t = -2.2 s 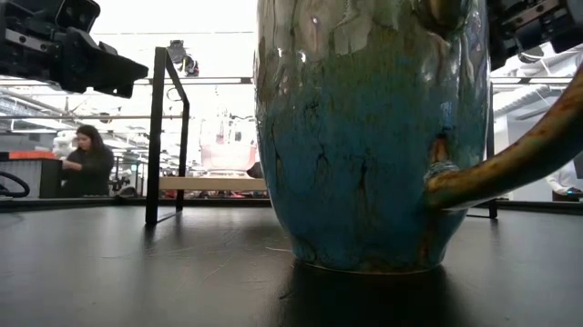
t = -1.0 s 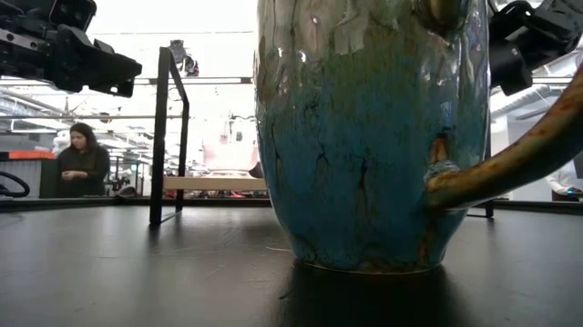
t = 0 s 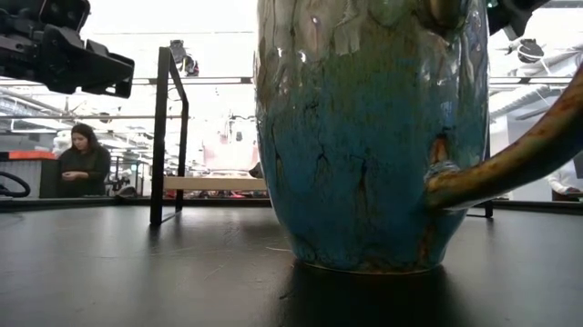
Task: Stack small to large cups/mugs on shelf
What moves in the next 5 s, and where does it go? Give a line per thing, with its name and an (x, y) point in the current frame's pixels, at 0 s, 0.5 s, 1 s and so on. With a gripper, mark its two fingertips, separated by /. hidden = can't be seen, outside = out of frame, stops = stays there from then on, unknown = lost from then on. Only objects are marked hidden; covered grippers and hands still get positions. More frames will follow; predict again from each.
left gripper: (132, 70)/(128, 89) (127, 69)/(129, 84) (126, 70)/(129, 83) (125, 70)/(129, 83) (123, 69)/(129, 82) (117, 66)/(127, 79) (106, 64)/(123, 75) stops
right gripper: (332, 104)/(369, 109) (328, 104)/(364, 109) (328, 109)/(364, 114) (328, 115)/(364, 119) (328, 118)/(363, 123) (328, 118)/(359, 123) (328, 119)/(354, 123) stops

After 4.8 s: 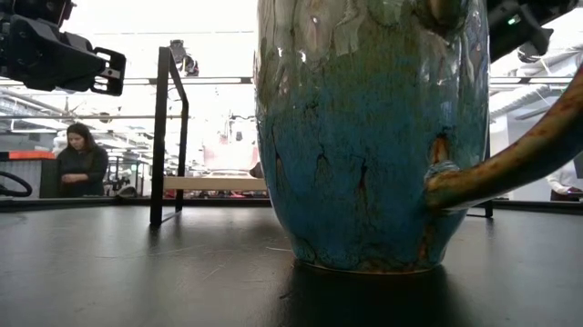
right gripper: (328, 123)/(351, 125) (323, 123)/(355, 125) (323, 123)/(359, 125) (320, 108)/(371, 112) (308, 94)/(377, 102) (283, 80)/(367, 89) (252, 74)/(346, 83) (220, 70)/(323, 80) (216, 88)/(320, 96) (212, 106)/(316, 113) (213, 113)/(317, 120)

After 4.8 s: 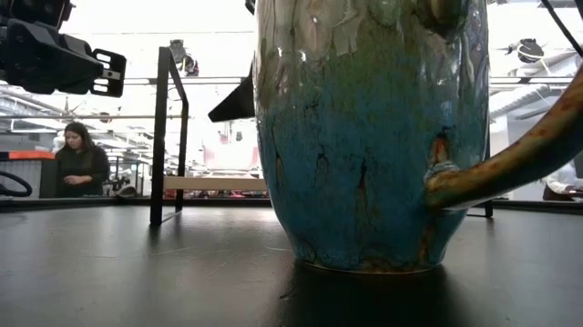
left gripper: (103, 69)/(124, 77) (96, 65)/(121, 75) (88, 62)/(118, 74) (88, 63)/(118, 74) (88, 63)/(118, 74) (85, 55)/(116, 64) (84, 32)/(113, 50) (87, 35)/(113, 53) (90, 38)/(112, 57) (96, 43)/(113, 61) (100, 44)/(113, 62)
right gripper: (210, 116)/(314, 123) (218, 108)/(321, 116) (226, 100)/(328, 109) (260, 77)/(353, 86) (294, 62)/(385, 71) (337, 45)/(424, 55) (383, 32)/(465, 36) (390, 24)/(470, 29) (398, 17)/(476, 21) (401, 14)/(478, 18) (401, 16)/(481, 20)

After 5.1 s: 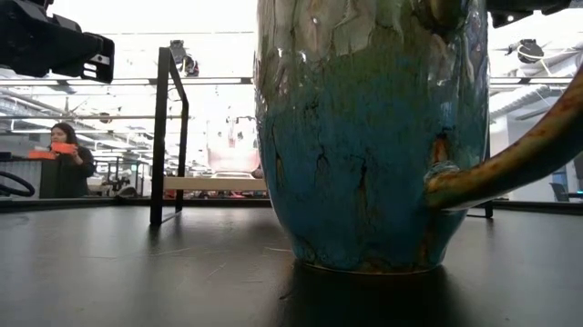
left gripper: (101, 45)/(113, 62) (101, 41)/(113, 58) (101, 40)/(113, 57) (97, 45)/(113, 60) (95, 49)/(112, 64) (89, 53)/(111, 66) (84, 52)/(110, 65) (82, 52)/(110, 65) (81, 54)/(110, 66) (80, 58)/(109, 71) (79, 64)/(109, 74)
right gripper: (401, 16)/(481, 20) (396, 14)/(478, 18) (369, 5)/(455, 9) (353, 5)/(436, 9) (338, 7)/(420, 12) (330, 17)/(409, 19) (328, 28)/(400, 25) (330, 35)/(391, 31) (332, 41)/(383, 36) (339, 41)/(369, 36) (344, 41)/(359, 36)

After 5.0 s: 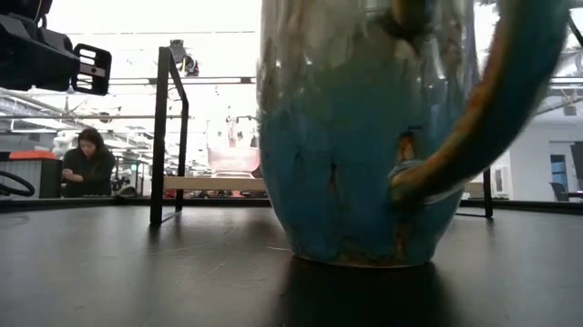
blue-green glazed ceramic mug: (383, 116) (404, 114) (409, 97) (424, 72) (434, 45) (428, 13) (467, 1) (467, 60) (441, 85) (427, 83) (419, 108)
right gripper: (344, 41)/(359, 36) (361, 39)/(374, 34) (368, 26)/(381, 22) (384, 12)/(397, 10) (396, 0)/(410, 0) outside outside (444, 45)/(455, 40) (423, 59)/(434, 55) (410, 62)/(420, 59) (396, 93)/(406, 89)

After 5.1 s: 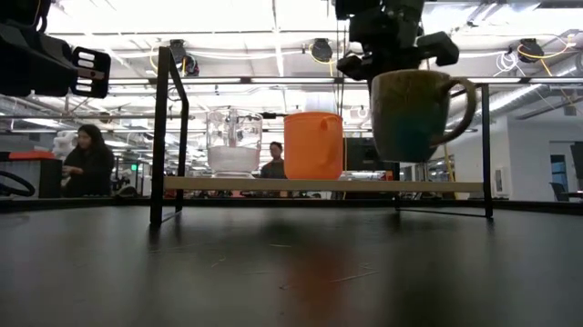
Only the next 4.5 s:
blue-green glazed ceramic mug: (417, 114) (401, 124) (393, 134) (386, 134) (384, 134) (385, 137) (384, 135) (384, 136) (383, 136) (379, 137)
left gripper: (77, 74)/(109, 76) (75, 87)/(108, 81) stops
right gripper: (393, 101)/(402, 97) (383, 110)/(392, 106) (374, 120)/(383, 117) (370, 121)/(379, 117) (370, 120)/(379, 117) (368, 124)/(379, 122) (367, 123)/(379, 119) (366, 122)/(381, 119) (362, 117)/(381, 115) (361, 117)/(384, 115)

